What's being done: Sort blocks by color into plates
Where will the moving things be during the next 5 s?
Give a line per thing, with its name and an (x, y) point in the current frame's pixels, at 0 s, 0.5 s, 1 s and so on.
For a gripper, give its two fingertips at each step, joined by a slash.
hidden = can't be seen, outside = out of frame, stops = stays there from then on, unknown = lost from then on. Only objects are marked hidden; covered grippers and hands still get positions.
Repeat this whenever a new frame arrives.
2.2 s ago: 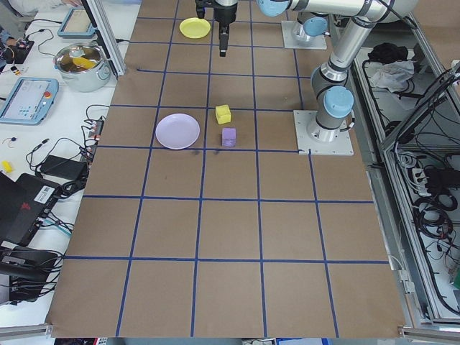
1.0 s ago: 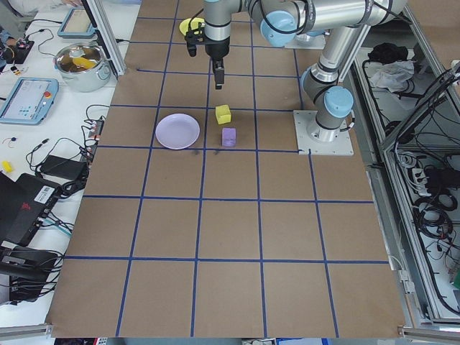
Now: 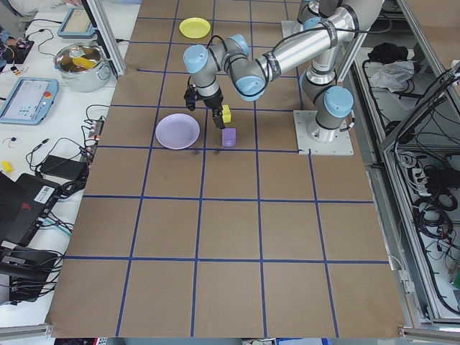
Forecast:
purple block: (229, 137) (229, 137) (229, 137) (229, 137) (228, 139) (213, 135) (198, 131) (184, 127) (179, 129) stops
robot's left gripper: (222, 127)/(220, 111) (230, 136)/(228, 120) (232, 142)/(230, 125) (228, 143)/(227, 135) (224, 138)/(224, 138) (219, 134)/(219, 134) (201, 127)/(201, 127) (180, 125)/(180, 125) (172, 134)/(177, 118) (172, 125)/(177, 110) (191, 109)/(193, 93)

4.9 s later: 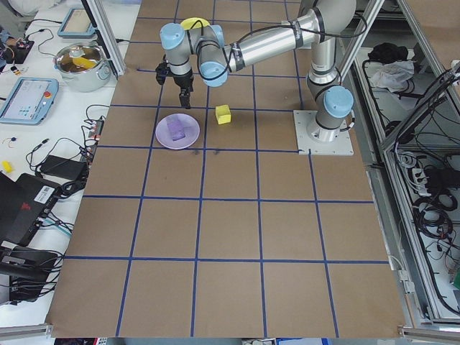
yellow block: (223, 114) (223, 114) (223, 114) (223, 114) (224, 114) (225, 114) (225, 114) (225, 114) (225, 115) (226, 114) (226, 100)
robot's left gripper: (188, 108)/(191, 92) (212, 117)/(206, 103) (221, 119)/(215, 106) (226, 121)/(220, 108) (225, 120)/(221, 106) (225, 118)/(222, 104) (226, 120)/(222, 106) (226, 122)/(222, 108) (223, 121)/(221, 114) (223, 121)/(221, 114) (220, 114)/(220, 113)

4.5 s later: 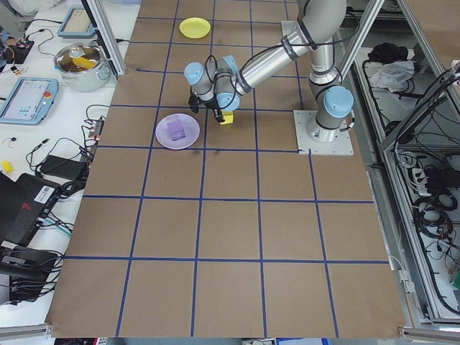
yellow block: (226, 115) (226, 101) (226, 87) (227, 77) (228, 67) (227, 61) (221, 63) stops
robot's left gripper: (223, 121)/(221, 114) (220, 114)/(220, 114) (223, 94)/(223, 93) (221, 71)/(221, 71) (225, 65)/(225, 65) (226, 67)/(227, 55) (221, 66)/(222, 53) (220, 64)/(221, 51) (207, 65)/(211, 51) (208, 69)/(211, 55) (212, 63)/(214, 48)
robot's right gripper: outside outside outside outside outside outside outside outside outside (220, 17)/(216, 7) (218, 42)/(214, 32)

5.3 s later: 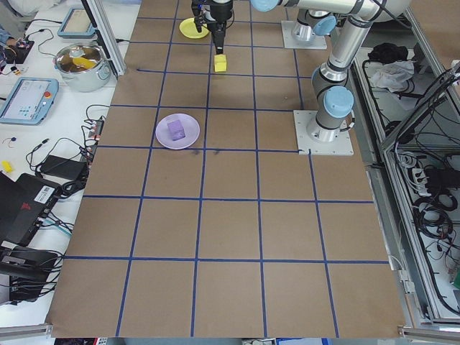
yellow block: (221, 63) (221, 63) (220, 63) (220, 63) (209, 41) (198, 19) (194, 16) (192, 18) (190, 23) stops
robot's left gripper: (220, 54)/(222, 38) (227, 45)/(229, 30) (242, 39)/(245, 24) (234, 54)/(237, 39) (236, 55)/(238, 40) (254, 47)/(256, 31) (265, 38)/(267, 21) (263, 37)/(265, 21) (267, 36)/(269, 19) (276, 31)/(278, 15) (281, 27)/(283, 10)
robot's right gripper: (218, 53)/(215, 42) (218, 63)/(216, 52) (219, 66)/(217, 59) (215, 65)/(215, 65) (207, 48)/(207, 48) (193, 18)/(193, 18) (189, 11)/(189, 11) (190, 22)/(186, 15) (190, 23)/(184, 13) (190, 19)/(184, 8) (198, 0)/outside

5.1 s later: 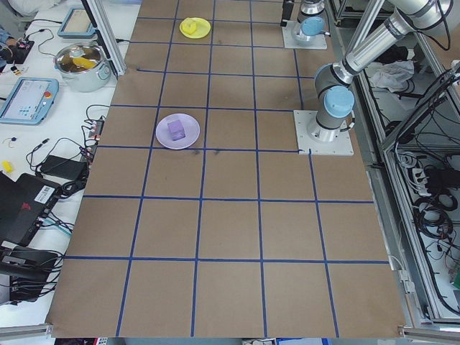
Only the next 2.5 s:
robot's left gripper: (282, 26)/(284, 9) (287, 22)/(289, 5) (289, 21)/(291, 4) (268, 35)/(270, 19) (232, 43)/(233, 27) (214, 50)/(216, 34)

